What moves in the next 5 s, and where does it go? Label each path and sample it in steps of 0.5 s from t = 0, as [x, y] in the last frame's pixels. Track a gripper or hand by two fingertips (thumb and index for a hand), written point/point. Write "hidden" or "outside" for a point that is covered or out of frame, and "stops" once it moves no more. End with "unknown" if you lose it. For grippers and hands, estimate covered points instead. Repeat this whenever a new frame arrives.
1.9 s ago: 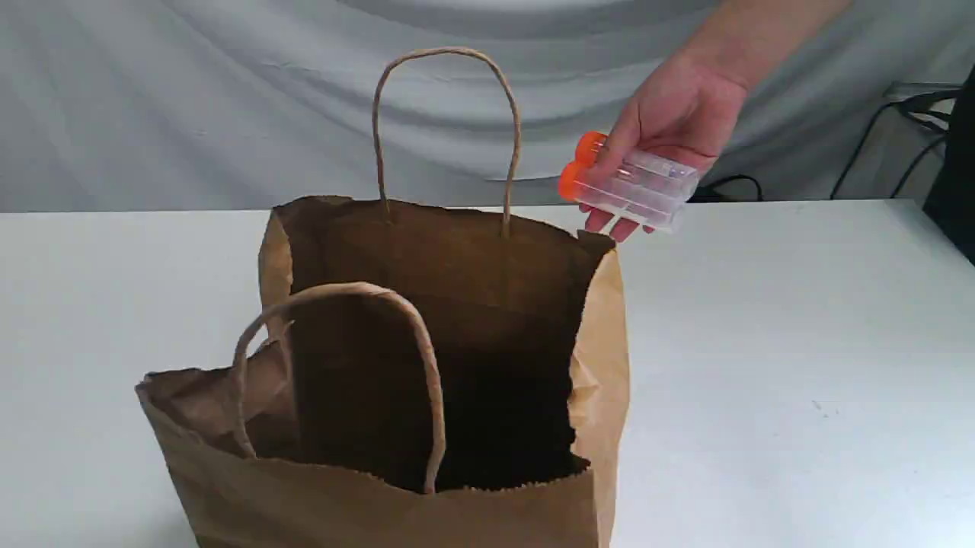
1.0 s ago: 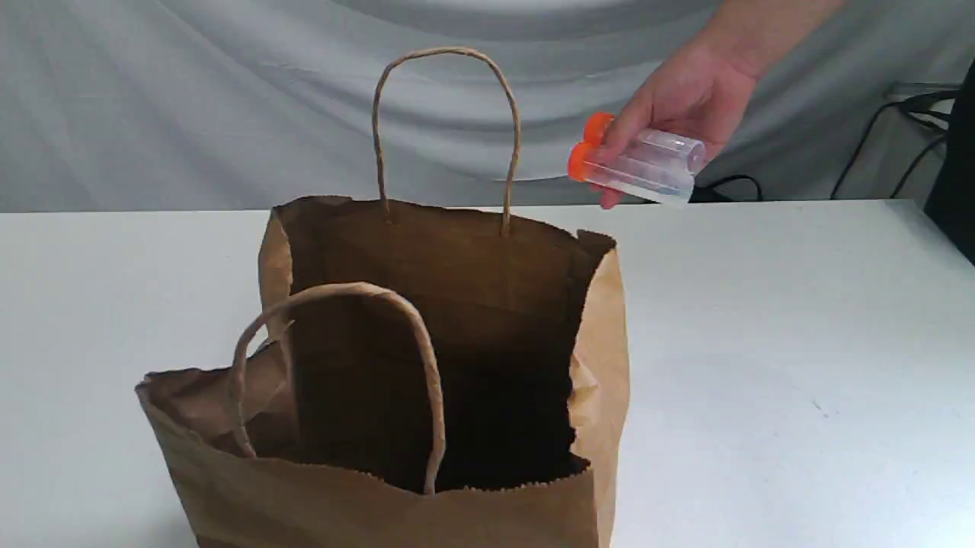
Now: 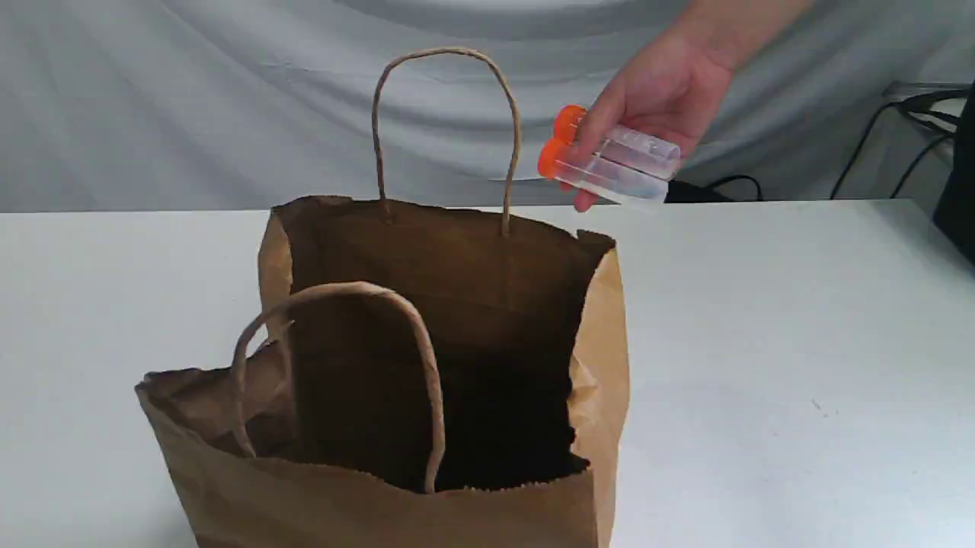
clear tube with orange cap: [603, 175] [601, 202] [613, 241] [639, 254] [651, 234] [655, 230] [664, 215] [652, 173] [632, 170] [615, 166] [622, 177]
clear tube with orange cap: [617, 142] [612, 170] [625, 212] [652, 221] [664, 196] [668, 192] [678, 183] [666, 142] [647, 138] [631, 135] [638, 146]
human hand: [568, 169]/[580, 207] [568, 194]/[581, 229] [585, 230]/[602, 255] [610, 240]/[624, 278] [613, 228]/[626, 264] [621, 219]/[634, 257] [635, 206]/[647, 241] [619, 167]/[630, 203] [601, 159]/[609, 199] [587, 153]/[595, 192] [595, 164]/[603, 205]
robot's left gripper: outside [202, 111]/[202, 111] [213, 231]/[232, 298] [203, 232]/[225, 328] [266, 354]/[274, 472] [323, 309]/[342, 401] [336, 349]/[336, 349] [336, 349]/[336, 349] [340, 346]/[340, 346] stops
robot's right gripper: outside outside outside outside outside outside outside outside outside [545, 67]/[600, 59] [502, 96]/[556, 84]

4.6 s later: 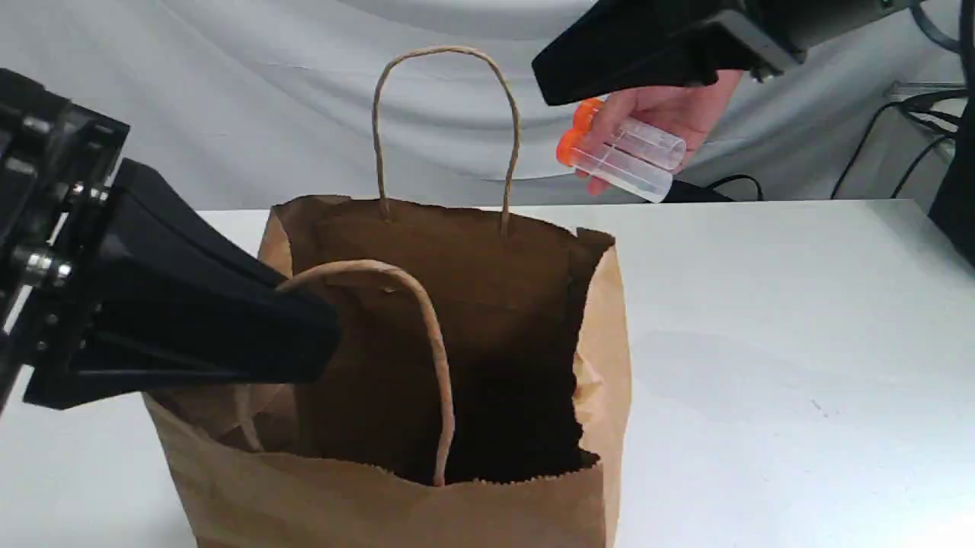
brown paper bag: [410, 394] [410, 393] [410, 393] [410, 393] [410, 393] [412, 385] [341, 370] [251, 353] [250, 357] [352, 322] [420, 273]
clear tube with orange cap: [614, 166] [625, 180] [624, 186] [624, 189] hidden hidden hidden [466, 9] hidden hidden hidden
clear tube with orange cap: [629, 135] [640, 149] [640, 158] hidden hidden [623, 157] hidden hidden hidden hidden hidden
human hand: [587, 152]/[594, 192] [597, 167]/[605, 209] [595, 175]/[604, 216] outside outside outside outside outside outside outside outside
robot's left gripper: [340, 345]/[340, 345] [342, 338]/[342, 338] [343, 335]/[343, 335] [343, 335]/[343, 335] [343, 335]/[343, 335] [343, 335]/[343, 335] [343, 220]/[343, 220] [332, 1]/[332, 1] [329, 18]/[329, 18] [288, 28]/[288, 28] [299, 164]/[299, 164]
robot's right gripper: [534, 91]/[589, 77] [487, 94]/[541, 79] [433, 118]/[477, 96] [479, 218]/[524, 173] [499, 263]/[540, 216] [514, 262]/[515, 261] [487, 201]/[487, 201] [463, 260]/[463, 260] [462, 257]/[462, 257] [513, 219]/[514, 220] [542, 96]/[542, 96]

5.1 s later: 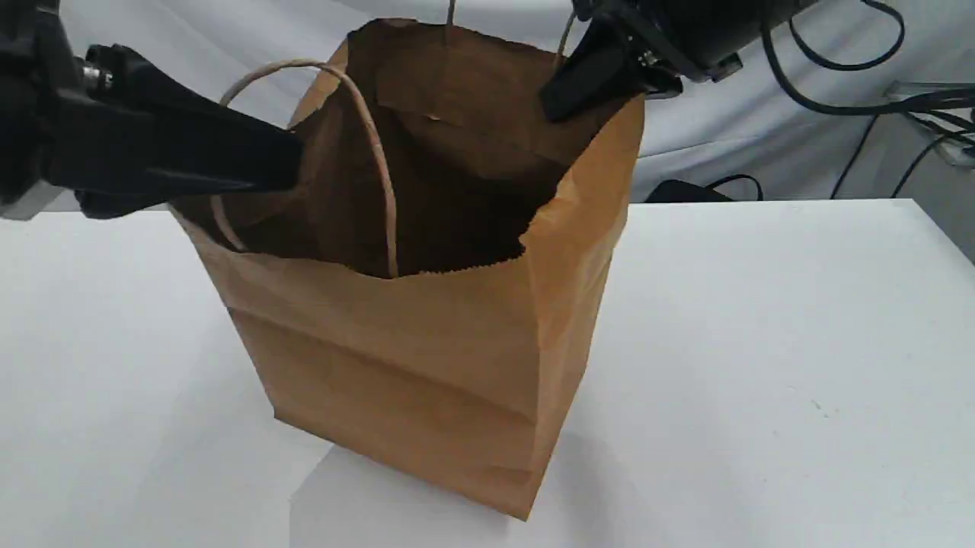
brown paper bag: [430, 263] [411, 312] [422, 330] stops
robot's left gripper: [303, 166]/[303, 166] [299, 153]/[299, 153] [278, 180]/[325, 201] [255, 183]/[316, 212] [71, 146]/[149, 191] outside outside outside stops
robot's right gripper: [543, 108]/[544, 108] [536, 167]/[536, 167] [520, 166]/[550, 174] [510, 156]/[558, 169] [547, 102]/[597, 107] [652, 22]/[652, 22] [841, 86]/[841, 86] [929, 146]/[929, 146] [929, 146]/[929, 146] outside outside

